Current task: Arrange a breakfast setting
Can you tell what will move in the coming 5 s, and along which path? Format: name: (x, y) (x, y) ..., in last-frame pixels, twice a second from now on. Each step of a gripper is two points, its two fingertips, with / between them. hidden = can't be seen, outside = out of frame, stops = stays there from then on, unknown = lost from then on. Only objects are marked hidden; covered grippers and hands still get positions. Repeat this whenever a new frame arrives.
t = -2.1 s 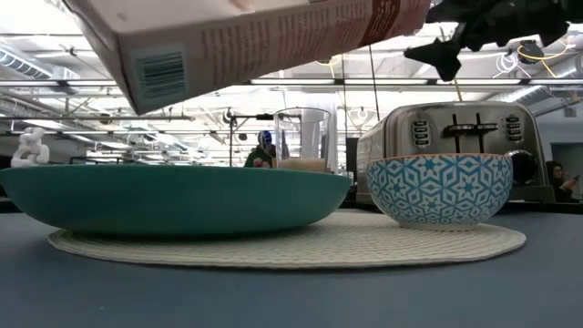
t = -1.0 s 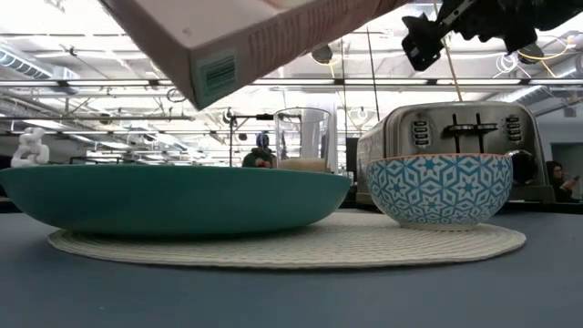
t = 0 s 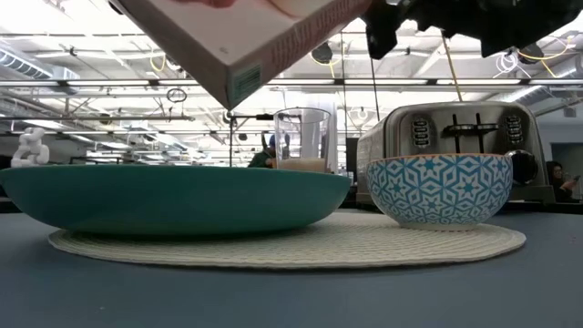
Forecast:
pink cereal box: (241, 13) (239, 13) (241, 11) (242, 13) (241, 20) (243, 19) (253, 16) (263, 14) (273, 12) (286, 10) (313, 8)
robot's left gripper: (184, 4)/outside (184, 5)/outside (185, 4)/outside (184, 5)/outside outside outside outside outside (104, 25)/outside (100, 74)/(114, 49) (160, 106)/(178, 103)

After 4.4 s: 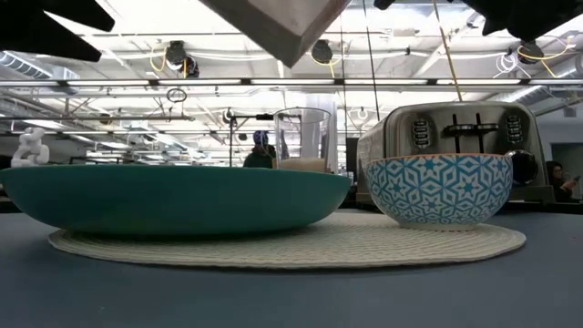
pink cereal box: (281, 11) (307, 9) (334, 6) (356, 5) (358, 5) (361, 6) (361, 6) (353, 8) (338, 10) (328, 11) (328, 11)
robot's left gripper: (101, 61)/(112, 34) (146, 103)/(164, 95) (219, 118)/(234, 126) (244, 58)/(252, 42) (182, 72)/(194, 56) (256, 33)/outside outside outside stops

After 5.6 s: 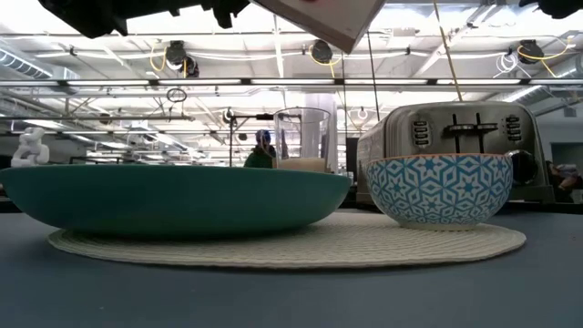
pink cereal box: (328, 11) (328, 11) (326, 12) (324, 11) (297, 15) (260, 15) (278, 23) (263, 38) (256, 47) (259, 38) (259, 36)
robot's left gripper: outside outside outside outside outside outside (176, 20)/outside (172, 12)/outside (175, 26)/outside (179, 25)/outside (183, 9)/outside

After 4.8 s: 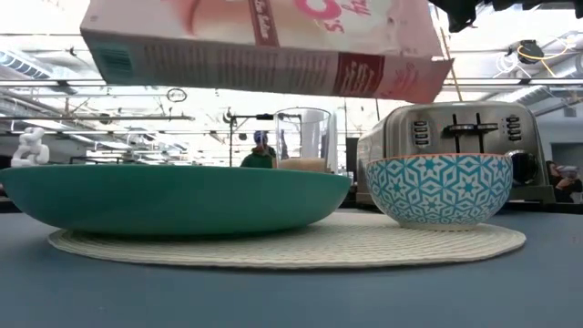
pink cereal box: (269, 22) (244, 56) (269, 29) (248, 55) (258, 41) (257, 43) (261, 51) (262, 53) (259, 49) (260, 49) (263, 53)
robot's left gripper: (182, 2)/outside (172, 29)/outside (186, 4)/outside (178, 22)/outside outside (187, 6)/outside (186, 14)/outside (187, 14)/outside outside (189, 7)/outside (194, 14)/outside

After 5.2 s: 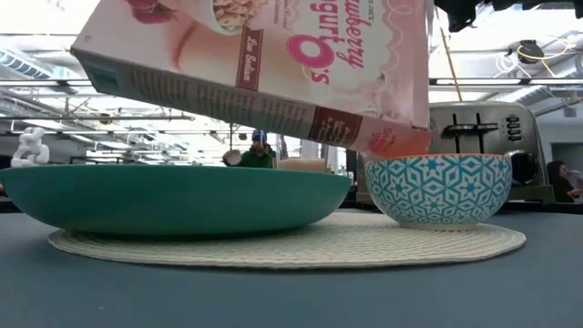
pink cereal box: (263, 53) (264, 54) (266, 51) (270, 41) (272, 36) (273, 33) (276, 33) (271, 27) (279, 25) (312, 16) hidden
robot's left gripper: (192, 12)/outside (190, 12)/outside (189, 14)/outside (193, 1)/outside outside outside outside outside outside outside outside
robot's right gripper: outside outside outside outside outside outside outside/(446, 5) (472, 8)/(452, 38) (478, 66)/(457, 96) (469, 67)/(445, 98) (467, 65)/(441, 94)

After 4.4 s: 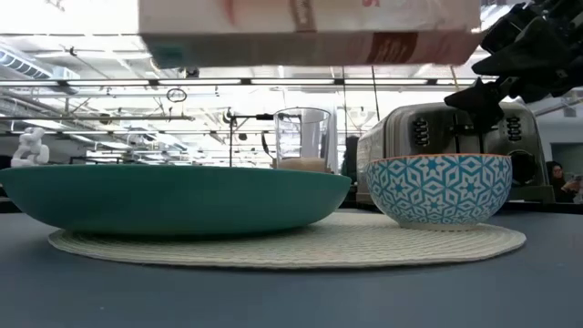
robot's right gripper: (469, 66)/(445, 98) (469, 69)/(444, 99) (447, 13)/(421, 43) outside outside outside outside outside outside outside outside

